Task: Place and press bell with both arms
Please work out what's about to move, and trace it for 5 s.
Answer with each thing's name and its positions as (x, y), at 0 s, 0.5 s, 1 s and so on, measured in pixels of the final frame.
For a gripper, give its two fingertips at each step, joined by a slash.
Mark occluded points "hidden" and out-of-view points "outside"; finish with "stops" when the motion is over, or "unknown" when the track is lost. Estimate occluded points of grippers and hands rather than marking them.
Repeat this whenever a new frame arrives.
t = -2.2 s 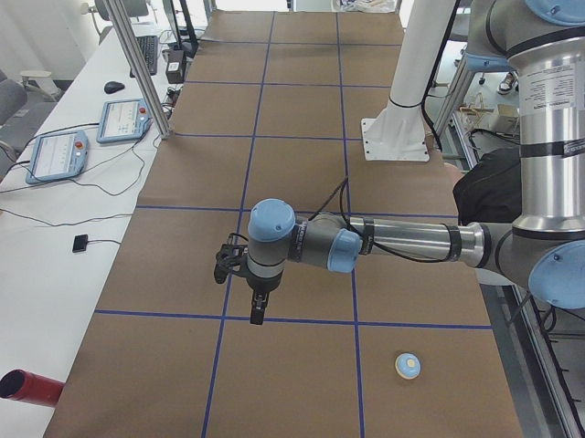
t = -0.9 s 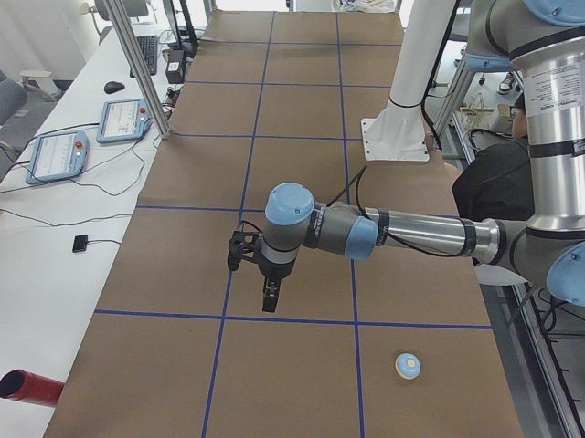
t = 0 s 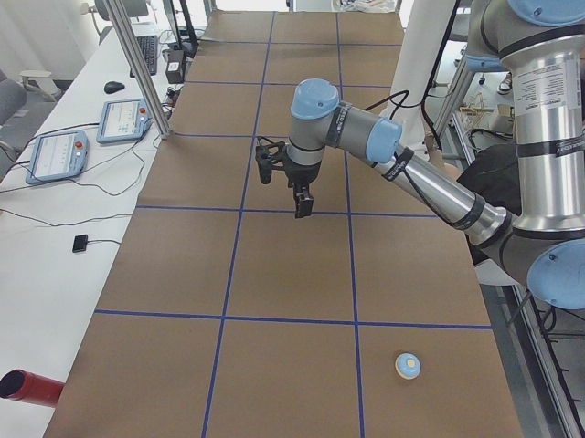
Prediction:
light blue bell: (408, 366) (408, 366) (408, 366) (408, 366) (408, 366) (408, 366) (408, 366) (408, 366) (409, 368) (412, 372) (415, 376)
robot's left gripper: (298, 217)/(292, 189) (316, 217)/(298, 196) (340, 244)/(314, 233) (373, 273)/(341, 271) (399, 297)/(368, 300) (414, 323)/(383, 325) (420, 348)/(389, 351) (423, 358)/(392, 361) (425, 367)/(393, 369) (424, 372)/(399, 374) (428, 384)/(406, 385)

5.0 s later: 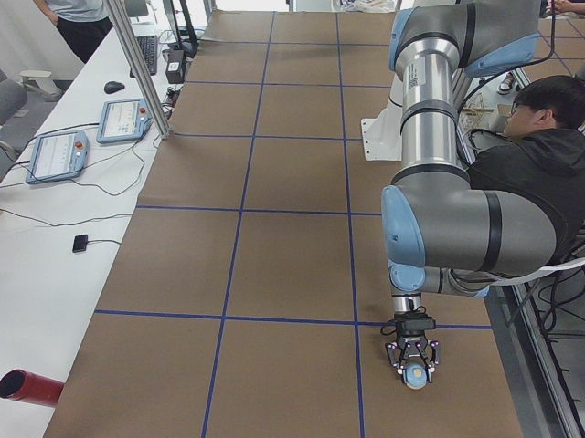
light blue bell: (415, 376) (426, 379) (441, 352) (437, 336) (433, 320) (403, 279) (363, 243) (318, 228) (274, 214) (252, 183) (249, 160)
robot's left gripper: (428, 383)/(405, 384) (437, 386)/(412, 387) (457, 359)/(432, 363) (458, 348)/(433, 352) (449, 329)/(426, 333) (413, 272)/(394, 277) (372, 249)/(353, 252) (318, 237)/(303, 236) (274, 222)/(264, 214) (249, 193)/(245, 182) (240, 164)/(240, 151)

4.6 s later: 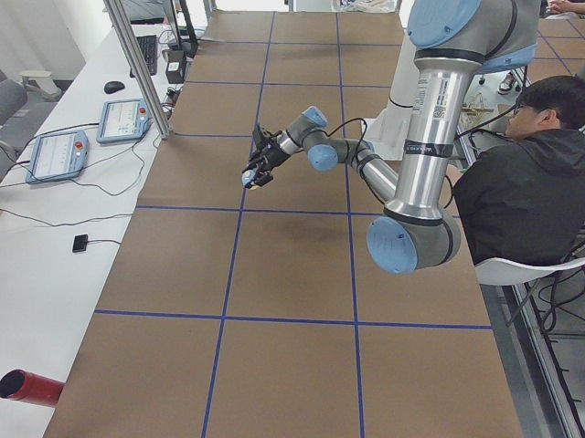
light blue bell: (250, 179) (248, 157) (248, 141) (249, 136) (251, 132) (252, 132) (253, 132) (255, 133) hidden hidden hidden
robot's left gripper: (246, 187)/(244, 175) (240, 160)/(241, 148) (245, 149)/(247, 137) (248, 142)/(250, 131) (246, 137)/(248, 127) (247, 136)/(250, 127) (249, 136)/(251, 126) (250, 134)/(253, 120) (232, 121)/(238, 108) (201, 153)/(210, 138) (186, 210)/(197, 193)
robot's right gripper: (285, 9)/(284, 2) (284, 13)/(283, 6) (281, 22)/(279, 16) (268, 33)/(267, 27) (264, 39)/(264, 32) (263, 40)/(263, 34) (262, 40)/(263, 34) (262, 39)/(263, 33) (258, 46)/(259, 40) (247, 63)/(249, 58) (245, 84)/(245, 84)

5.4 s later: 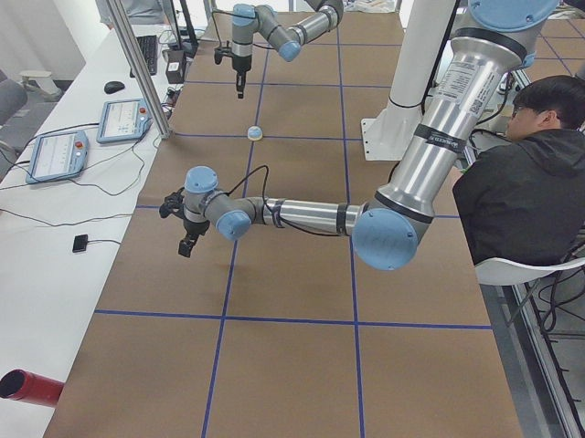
robot's left gripper: (188, 254)/(202, 235) (192, 276)/(206, 252) (201, 271)/(215, 247) (206, 268)/(221, 245) (209, 271)/(224, 247) (209, 271)/(224, 248) (209, 272)/(224, 248) (211, 287)/(228, 263) (220, 319)/(237, 290) (229, 338)/(243, 305) (235, 344)/(248, 310)
robot's right gripper: (242, 101)/(242, 101) (242, 118)/(242, 118) (251, 126)/(251, 126) (254, 128)/(254, 128) (255, 128)/(255, 128) (256, 129)/(256, 129) (249, 116)/(249, 116) (264, 81)/(264, 73) (273, 47)/(269, 37) (288, 21)/(284, 13) (294, 14)/(292, 6)

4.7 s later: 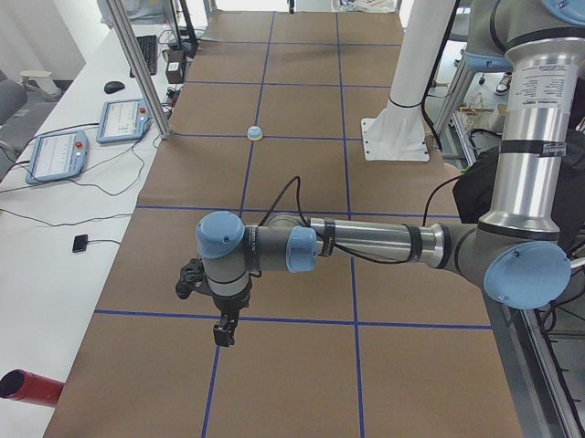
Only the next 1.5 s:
robot's left gripper: (231, 341)/(244, 307) (243, 346)/(255, 312) (266, 339)/(272, 304) (272, 339)/(278, 305)

